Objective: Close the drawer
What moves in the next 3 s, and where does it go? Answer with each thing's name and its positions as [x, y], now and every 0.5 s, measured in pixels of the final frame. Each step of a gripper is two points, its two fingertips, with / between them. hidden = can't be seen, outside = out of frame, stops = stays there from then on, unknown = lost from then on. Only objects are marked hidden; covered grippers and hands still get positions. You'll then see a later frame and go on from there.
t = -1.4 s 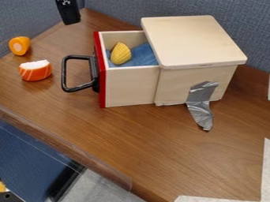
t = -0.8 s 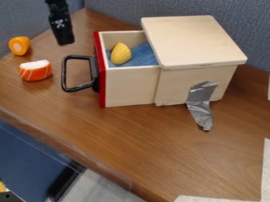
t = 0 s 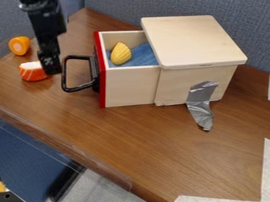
wooden drawer with red front and black handle: [126, 68] [126, 68] [126, 68] [135, 69] [151, 67] [167, 66] [176, 65]
yellow toy corn: [121, 54] [121, 54] [121, 54] [128, 54] [144, 53] hidden hidden
black robot gripper: [54, 73]/[54, 69] [47, 85]/[47, 80] [52, 92]/[52, 87] [65, 98]/[64, 92] [83, 96]/[82, 90] [100, 89]/[99, 84] [108, 84]/[107, 79]

